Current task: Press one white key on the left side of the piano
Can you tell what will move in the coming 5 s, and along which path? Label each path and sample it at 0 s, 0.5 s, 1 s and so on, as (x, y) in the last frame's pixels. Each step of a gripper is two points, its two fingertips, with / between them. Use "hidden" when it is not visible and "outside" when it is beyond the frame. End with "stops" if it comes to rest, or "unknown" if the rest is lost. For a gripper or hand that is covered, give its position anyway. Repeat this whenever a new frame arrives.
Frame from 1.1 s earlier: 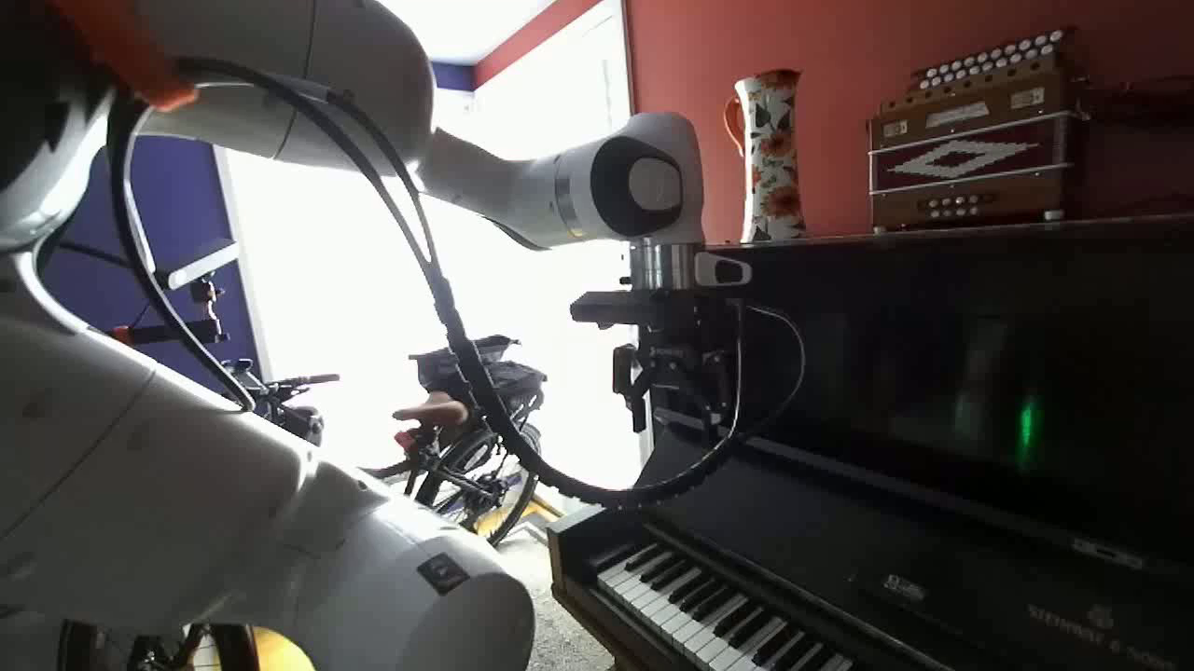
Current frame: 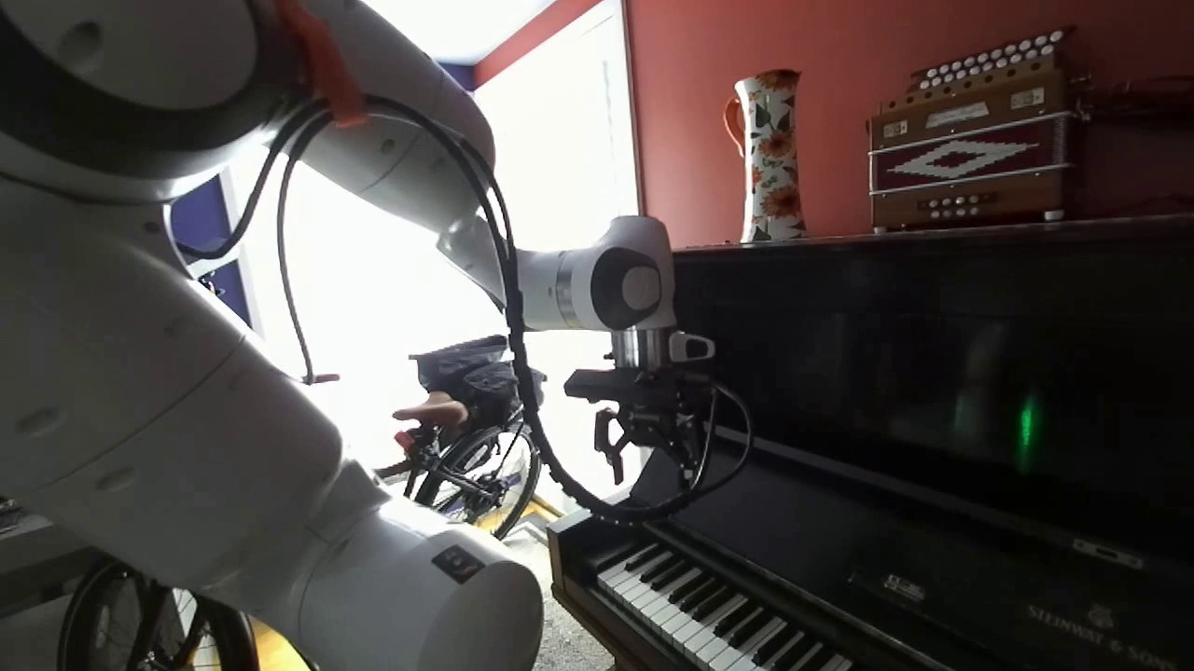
gripper: (686, 495)/(625, 485) (677, 539)/(619, 529) (682, 538)/(627, 524) (679, 572)/(656, 564) (664, 607)/(663, 607) (666, 625)/(666, 625) (677, 630)/(677, 630) (687, 634)/(686, 634) (694, 638)/(693, 638) (697, 644)/(696, 643) (696, 648)/(695, 648)

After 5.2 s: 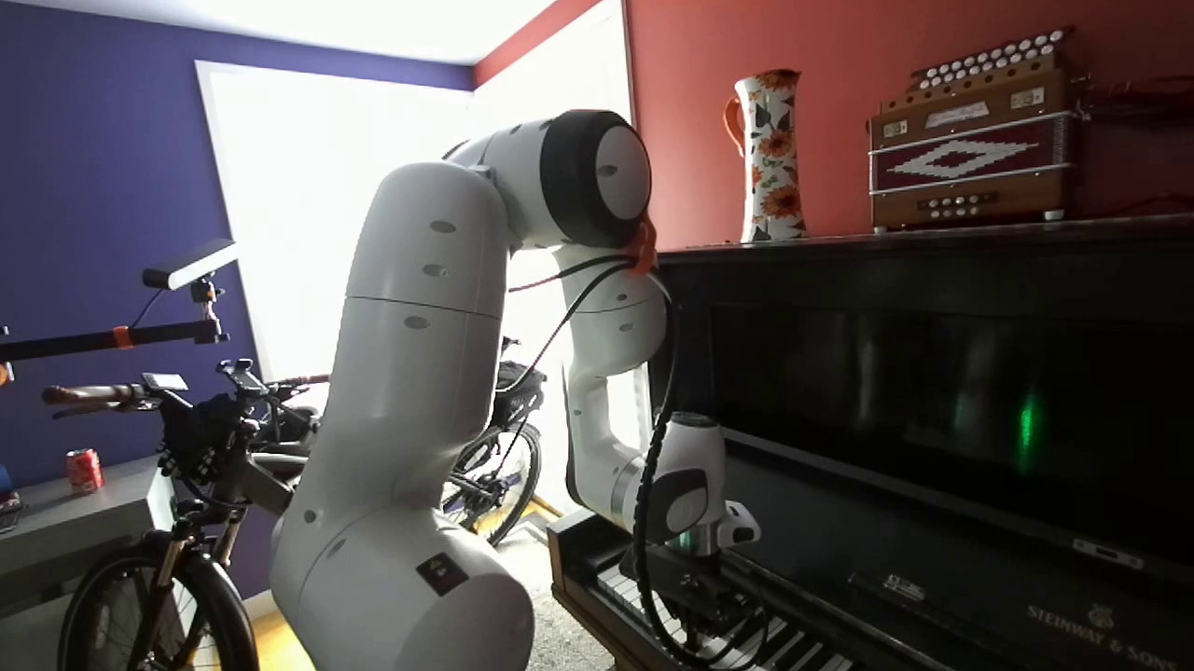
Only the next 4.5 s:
gripper: (696, 648)/(695, 648) (696, 648)/(695, 648) (696, 647)/(696, 647) (700, 635)/(699, 634) (712, 624)/(699, 618) (727, 602)/(683, 584) (717, 573)/(662, 554) (694, 542)/(638, 524) (676, 515)/(620, 499) (672, 510)/(617, 495)

